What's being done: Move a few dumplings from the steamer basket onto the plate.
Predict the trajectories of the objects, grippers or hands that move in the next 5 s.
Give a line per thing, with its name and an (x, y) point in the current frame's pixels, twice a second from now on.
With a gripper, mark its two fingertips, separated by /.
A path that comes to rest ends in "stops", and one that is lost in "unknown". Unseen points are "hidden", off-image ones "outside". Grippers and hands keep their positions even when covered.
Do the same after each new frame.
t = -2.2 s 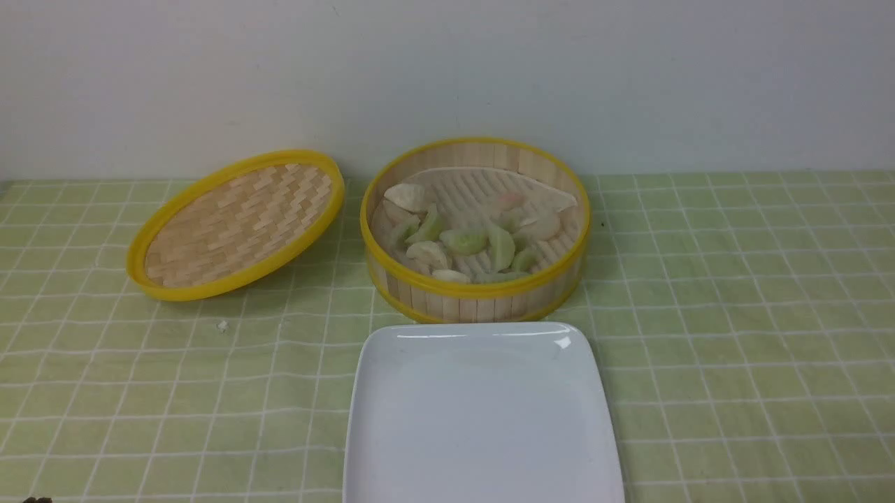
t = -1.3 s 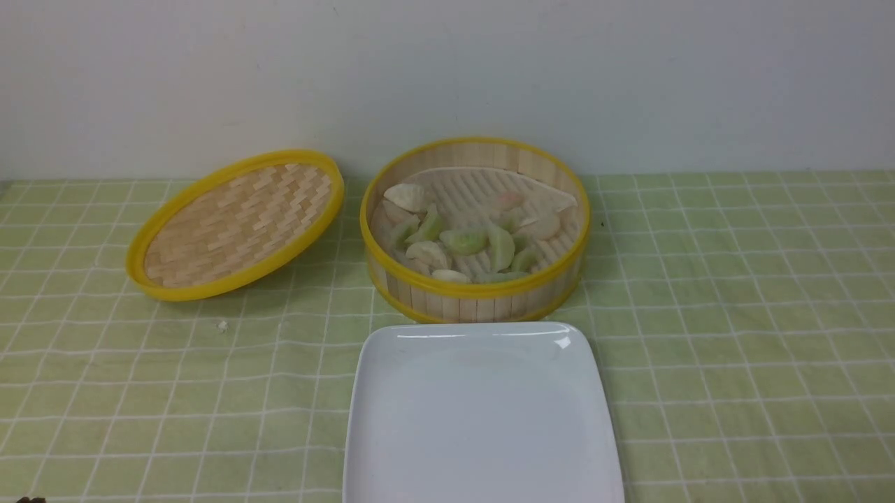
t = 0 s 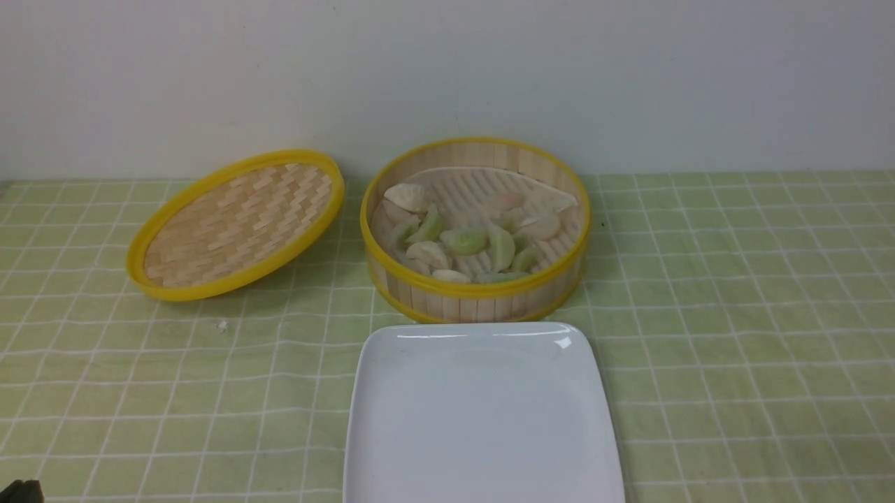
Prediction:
white dumpling: (429, 254) (429, 254) (429, 254) (429, 254) (429, 254) (429, 254) hidden hidden hidden hidden (396, 433)
green dumpling: (428, 226) (428, 226) (428, 226) (428, 226) (428, 226) hidden hidden hidden hidden hidden (435, 408)
robot's left gripper: (37, 502)/(37, 502) outside (90, 294)/(90, 294) (323, 228)/(323, 228) (406, 223)/(430, 240) (422, 238)/(455, 263) (444, 244)/(457, 254) (436, 138)/(453, 148) (410, 282)/(429, 289) (424, 420)/(444, 432) (432, 303)/(444, 310)
robot's right gripper: outside outside outside (872, 337)/(872, 337) (872, 337)/(872, 337) (871, 337)/(871, 337) (869, 340)/(869, 340) (868, 350)/(868, 350) (868, 356)/(868, 356) (862, 338)/(862, 338) (824, 189)/(824, 189)

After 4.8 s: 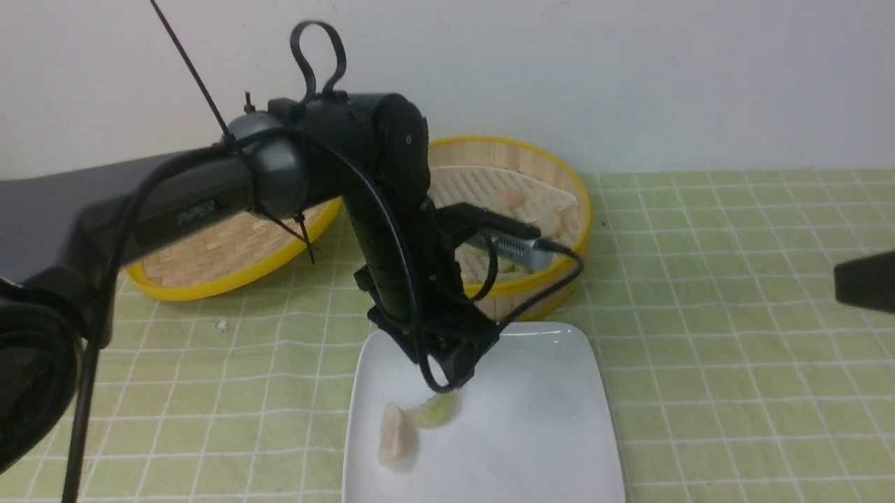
pink dumpling: (541, 226) (541, 226) (541, 226) (542, 227) (543, 228) (552, 202) (571, 134) (541, 381) (505, 395) (517, 387) (517, 387)
robot's left gripper: (433, 371)/(467, 391) (364, 266)/(364, 266) (201, 433)/(201, 433) (90, 453)/(90, 453) (75, 448)/(75, 448) (68, 443)/(68, 443) (40, 424)/(40, 424) (38, 417)/(38, 417) (38, 416)/(38, 416) (69, 352)/(69, 352) (135, 267)/(135, 267)
robot's right gripper: (847, 287)/(847, 287) (750, 145)/(750, 145) (581, 162)/(588, 161) (530, 205)/(565, 196) (524, 226)/(552, 219) (535, 204)/(553, 199) (553, 122)/(573, 118) (524, 368)/(544, 357) (482, 384)/(522, 367) (577, 179)/(585, 175) outside

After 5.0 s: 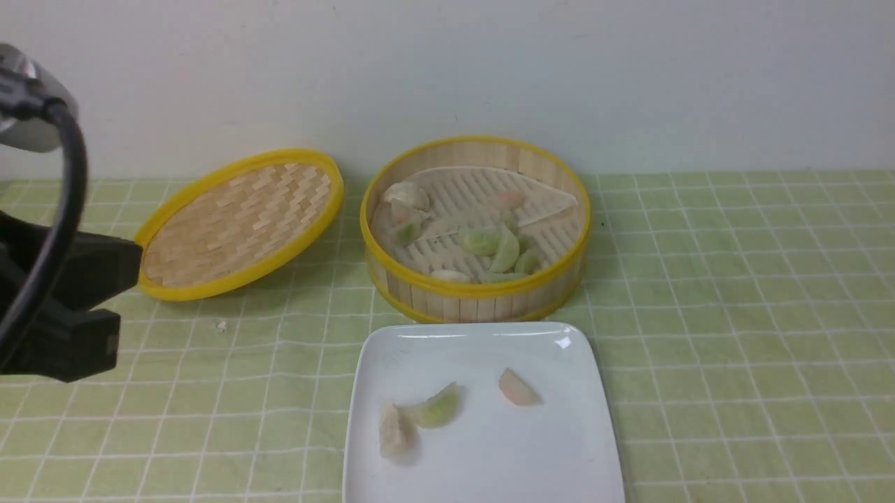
robot's left gripper: (135, 267)/(135, 267) (216, 281)/(216, 281) (84, 235)/(84, 235) (76, 261)/(76, 261) (74, 296)/(74, 296) (51, 480)/(51, 480) outside stops

